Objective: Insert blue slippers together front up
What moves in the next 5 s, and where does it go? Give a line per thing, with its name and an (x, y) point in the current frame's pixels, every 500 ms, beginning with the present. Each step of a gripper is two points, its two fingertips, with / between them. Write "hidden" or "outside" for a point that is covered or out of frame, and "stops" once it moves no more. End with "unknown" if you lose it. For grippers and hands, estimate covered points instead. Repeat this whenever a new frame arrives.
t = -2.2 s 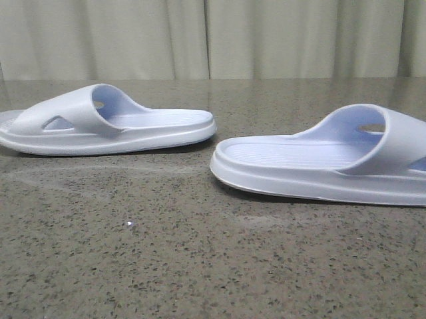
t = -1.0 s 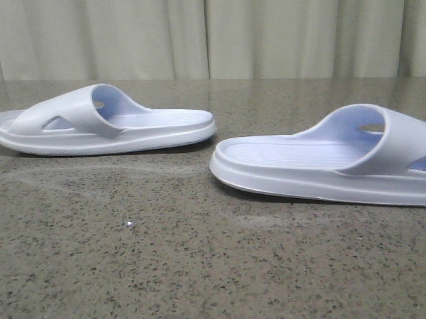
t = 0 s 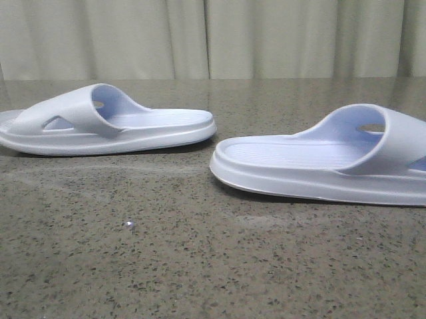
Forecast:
pale blue slipper: (105, 124) (105, 124) (105, 124) (105, 124) (105, 124) (105, 124) (105, 124) (104, 118) (101, 103) (98, 87) (105, 79)
pale blue slipper: (339, 161) (339, 161) (339, 161) (339, 161) (338, 161) (335, 160) (333, 159) (327, 143) (313, 103) (300, 64) (278, 56)
right gripper: outside outside outside outside outside outside outside outside outside (407, 29)/(419, 53) (384, 44)/(396, 65)

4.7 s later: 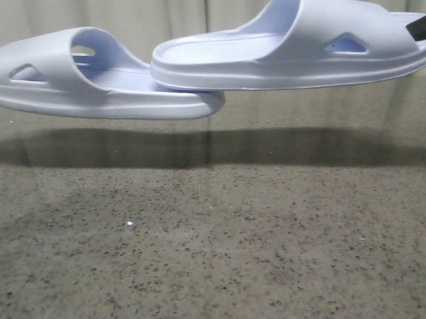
pale blue slipper: (97, 81) (111, 77) (108, 86) (108, 87) (120, 72) (109, 96) (104, 117) (104, 128) stops
pale blue slipper: (294, 48) (267, 61) (219, 71) (195, 69) (214, 52) (196, 81) (182, 97) (178, 94) stops
left gripper: outside (31, 36)/(19, 56) (31, 38)/(19, 58) (34, 37)/(23, 57) (43, 29)/(32, 51) (31, 54)/(20, 76) (22, 69)/(7, 97) (20, 68)/(0, 106) outside outside outside
right gripper: (407, 29)/(419, 53) (368, 54)/(379, 73) (306, 67)/(317, 83) (270, 64)/(278, 85) (279, 39)/(285, 80) (314, 37)/(320, 69) (339, 38)/(346, 63) (346, 41)/(353, 65) outside outside outside

